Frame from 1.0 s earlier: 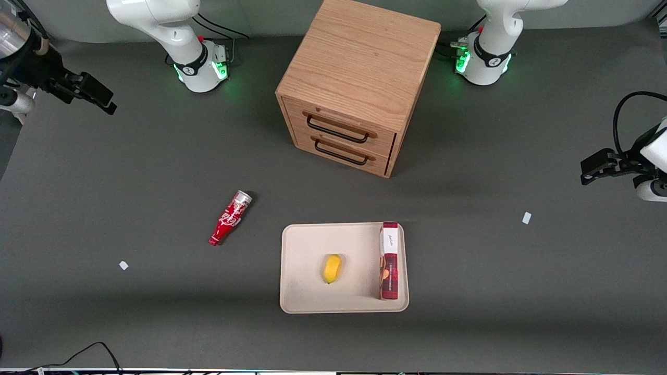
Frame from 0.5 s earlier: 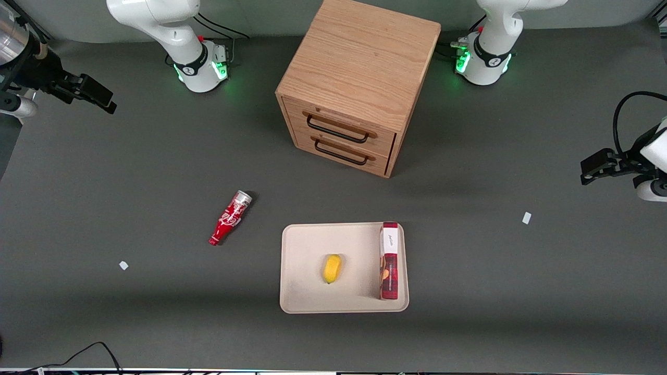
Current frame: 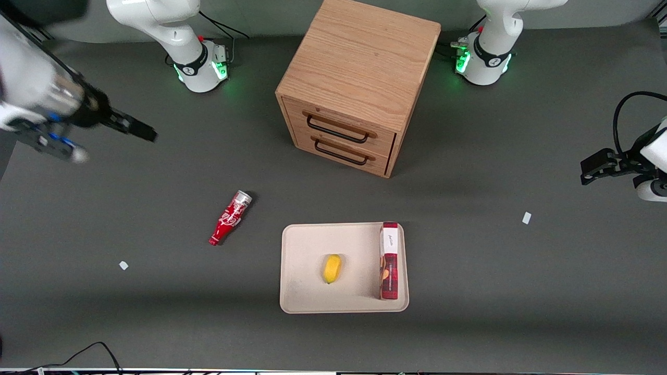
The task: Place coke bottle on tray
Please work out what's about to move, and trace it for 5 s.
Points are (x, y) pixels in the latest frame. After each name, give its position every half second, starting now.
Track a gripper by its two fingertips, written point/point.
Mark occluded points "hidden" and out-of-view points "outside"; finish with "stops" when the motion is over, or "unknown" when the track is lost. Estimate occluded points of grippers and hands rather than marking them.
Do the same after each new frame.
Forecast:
red coke bottle: (230, 217) (230, 217) (230, 217) (230, 217) (230, 217) (223, 223) (251, 240) (296, 261) (302, 264) (306, 264) (309, 264)
gripper: (122, 124)/(155, 137) (197, 177)/(222, 194) (216, 197)/(236, 215) (225, 207)/(241, 222) (230, 211)/(241, 220) (203, 213)/(220, 221) (255, 238)/(274, 240) (295, 257)/(310, 260) (293, 258)/(315, 262) (290, 259)/(315, 264) (247, 250)/(279, 255)

